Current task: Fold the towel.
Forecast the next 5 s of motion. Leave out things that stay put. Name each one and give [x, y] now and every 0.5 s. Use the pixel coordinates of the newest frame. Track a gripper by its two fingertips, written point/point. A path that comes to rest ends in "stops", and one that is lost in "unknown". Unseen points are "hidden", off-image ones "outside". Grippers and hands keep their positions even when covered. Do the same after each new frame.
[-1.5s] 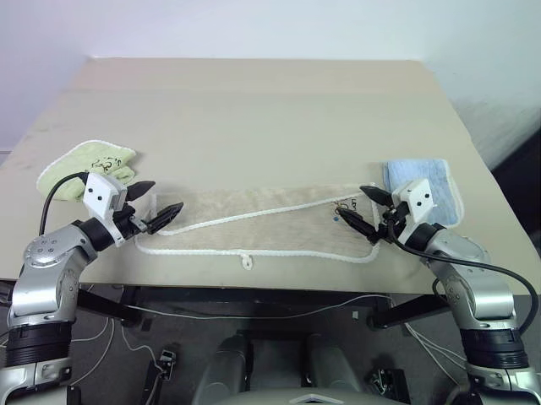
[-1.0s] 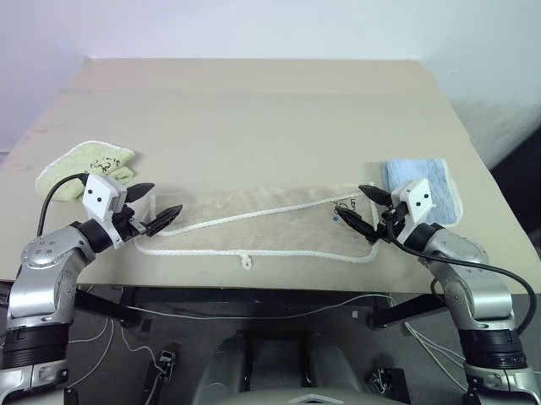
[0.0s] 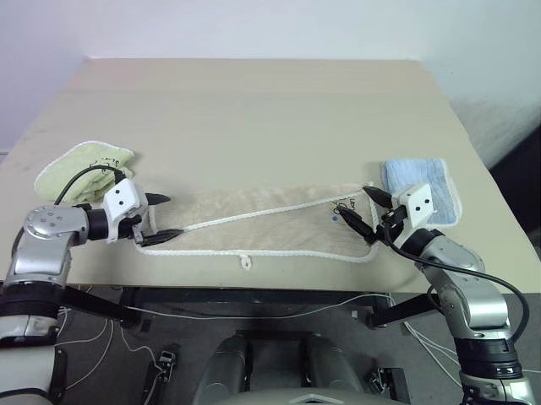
left gripper: [171, 199]/[184, 230] [168, 210]/[174, 230] [165, 221]/[164, 230] [155, 222]/[154, 226] [154, 220]/[154, 227] [164, 215]/[165, 235] [172, 218]/[171, 230] [167, 219]/[166, 223] [158, 205]/[157, 209] [163, 204]/[162, 208] [168, 206]/[167, 211]
right gripper: [363, 186]/[336, 206] [357, 191]/[331, 209] [351, 196]/[325, 212] [340, 199]/[315, 216] [337, 197]/[312, 213] [339, 196]/[313, 212] [341, 193]/[316, 208] [344, 193]/[318, 208] [353, 184]/[327, 202] [368, 164]/[354, 199] [357, 176]/[356, 197]

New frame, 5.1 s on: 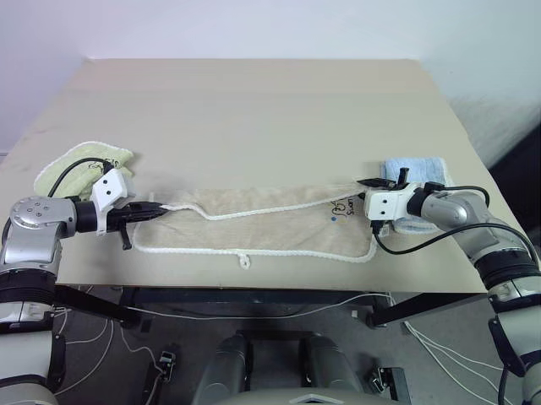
beige towel: [260, 222] [261, 177] [261, 143] [254, 165] [250, 221] [254, 210] [255, 206] stops
left gripper: [168, 206]/[167, 211] [151, 145]/[151, 150] [136, 109]/[137, 113] [132, 175]/[132, 179] [123, 236]/[123, 240] [140, 201]/[141, 204] [151, 180]/[158, 188] [137, 169]/[158, 187] [148, 164]/[171, 189] [194, 181]/[209, 212] [211, 196]/[223, 227]
right gripper: [357, 181]/[358, 194] [378, 128]/[378, 137] [395, 100]/[395, 105] [391, 176]/[391, 181] [376, 242]/[375, 249] [365, 200]/[364, 206] [357, 184]/[355, 194] [373, 173]/[359, 195] [376, 189]/[361, 212] [343, 227]/[349, 244] [340, 202]/[348, 232]

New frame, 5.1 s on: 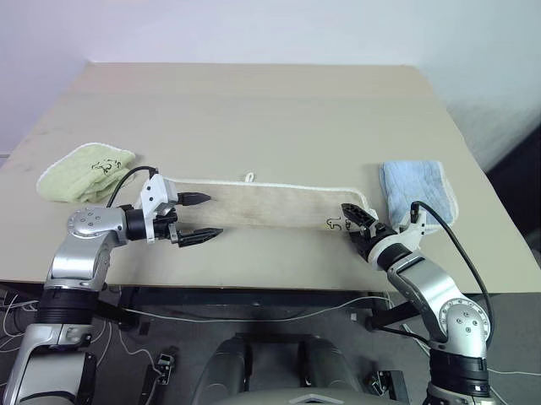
beige towel: [254, 205] [270, 204] [278, 204] [257, 205] [241, 205] stops
left gripper: [211, 197]/[224, 230] [211, 198]/[224, 230] [212, 199]/[225, 231] [215, 200]/[228, 232] [217, 202]/[231, 234] [218, 201]/[233, 232] [219, 200]/[233, 231] [220, 200]/[234, 230] [218, 201]/[233, 232] [196, 205]/[216, 228] [168, 209]/[194, 221]
right gripper: [341, 204]/[349, 231] [363, 197]/[365, 212] [362, 194]/[361, 200] [309, 206]/[308, 210] [272, 215]/[271, 218] [268, 210]/[264, 217] [287, 192]/[275, 212] [324, 196]/[322, 200] [304, 190]/[303, 194] [289, 181]/[288, 185] [276, 172]/[275, 175]

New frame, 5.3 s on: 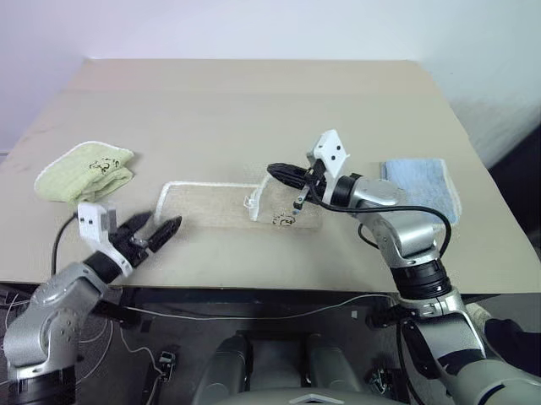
beige towel: [240, 203] [241, 203] [241, 203] [225, 198] [219, 193] [245, 197] [247, 203] stops
left gripper: [152, 212]/[182, 217] [174, 205]/[175, 221] [175, 198]/[172, 212] [154, 191]/[153, 196] [181, 180]/[181, 184] [267, 203]/[266, 206] [260, 207]/[268, 217] [240, 190]/[253, 204] [234, 188]/[233, 191] [216, 182]/[217, 186] [197, 189]/[198, 192]
right gripper: [268, 166]/[267, 170] [270, 168]/[269, 172] [276, 170]/[275, 173] [288, 172]/[287, 176] [307, 169]/[306, 173] [322, 166]/[321, 170] [322, 166]/[321, 169] [295, 177]/[294, 180] [266, 197]/[265, 201] [277, 200]/[278, 204] [276, 201]/[280, 207]

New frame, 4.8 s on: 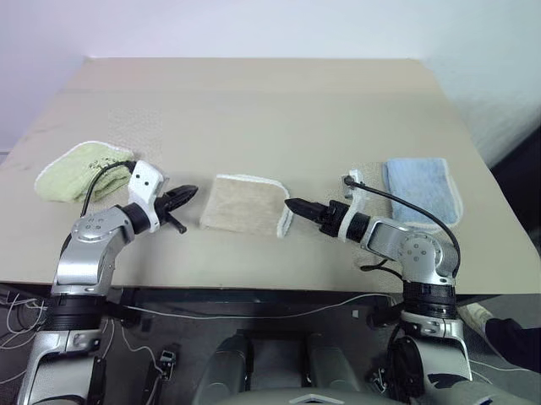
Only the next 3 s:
beige towel: [247, 205] [240, 206] [233, 208] [237, 203] [352, 146] [417, 165] [422, 177]
left gripper: [197, 186]/[198, 190] [198, 192]/[198, 195] [198, 196]/[198, 199] [199, 197]/[199, 200] [206, 198]/[206, 201] [226, 198]/[226, 202] [233, 198]/[233, 201]
right gripper: [285, 201]/[287, 206] [263, 202]/[269, 209] [251, 208]/[257, 214] [256, 201]/[261, 206] [363, 141]/[365, 148] [429, 177]/[431, 186] [440, 183]/[439, 209]

